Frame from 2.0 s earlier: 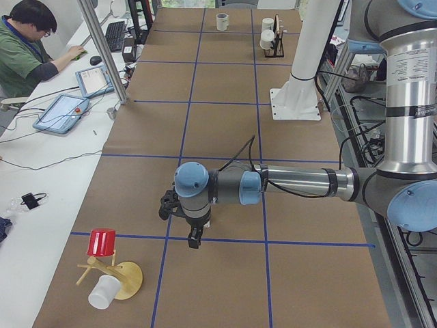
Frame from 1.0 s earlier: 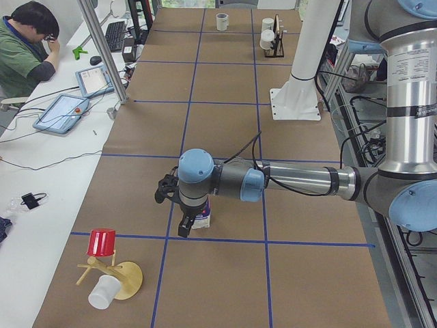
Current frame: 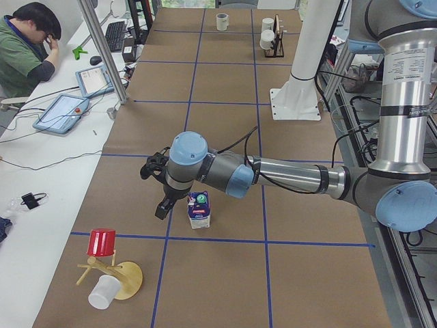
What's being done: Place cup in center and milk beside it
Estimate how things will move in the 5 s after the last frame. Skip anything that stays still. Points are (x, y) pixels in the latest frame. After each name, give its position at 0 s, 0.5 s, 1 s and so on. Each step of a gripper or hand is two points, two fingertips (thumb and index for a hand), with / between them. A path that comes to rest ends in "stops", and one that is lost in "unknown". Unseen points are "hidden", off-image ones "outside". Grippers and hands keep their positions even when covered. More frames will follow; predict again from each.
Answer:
white mug with dark interior: (222, 22) (222, 22) (222, 22) (222, 22) (216, 24) (207, 27) (198, 31) (199, 51) (204, 76) (216, 91) (217, 93)
human hand: (47, 41)/(49, 36) (46, 40)/(47, 34) (49, 37)/(49, 31) (50, 37)/(50, 32) (50, 40)/(51, 35) (51, 44)/(51, 38) (52, 48)/(51, 42) stops
robot's right gripper: (222, 6)/outside (224, 12)/(222, 6) (225, 16)/(223, 11) (226, 18)/(224, 15) (222, 17)/(222, 17) (209, 14)/(209, 14) (199, 21)/(199, 21) (196, 46)/(196, 46) (206, 69)/(206, 68) (218, 84)/(218, 83) (222, 89)/(222, 88)

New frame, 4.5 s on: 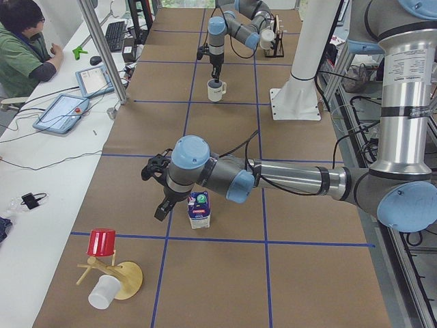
robot's left gripper: (162, 216)/(178, 196) (162, 216)/(178, 196) (162, 216)/(178, 196) (163, 215)/(179, 195) (166, 209)/(179, 188) (183, 209)/(190, 187) (199, 213)/(202, 190) (203, 212)/(206, 190) (199, 211)/(202, 189) (197, 213)/(200, 193) (197, 212)/(199, 198)
robot's right gripper: (218, 84)/(218, 83) (222, 89)/(222, 88) (215, 87)/(217, 82) (195, 65)/(198, 57) (188, 41)/(189, 33) (199, 17)/(197, 10) (215, 14)/(214, 7) stops

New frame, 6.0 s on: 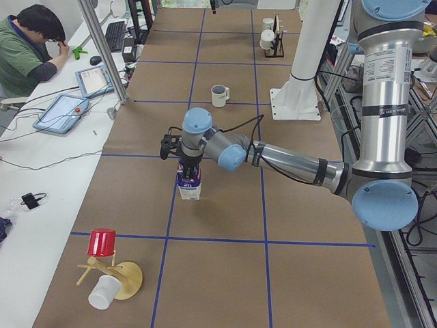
blue and white milk carton: (189, 180) (198, 147) (207, 115) (213, 99) (216, 99) stops
robot's left gripper: (187, 179)/(189, 169) (190, 127)/(191, 120) (207, 101)/(207, 95) (213, 94)/(212, 89) (216, 94)/(216, 89) (215, 95)/(215, 86) (210, 90)/(211, 78) (189, 109)/(194, 97) (174, 146)/(184, 132) (165, 199)/(178, 179) (176, 247)/(186, 224)

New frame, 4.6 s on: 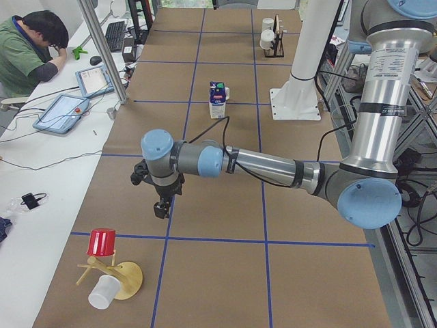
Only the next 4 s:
robot's left gripper: (167, 215)/(179, 194) (179, 251)/(189, 228) (191, 244)/(197, 220) (190, 236)/(197, 213) stops

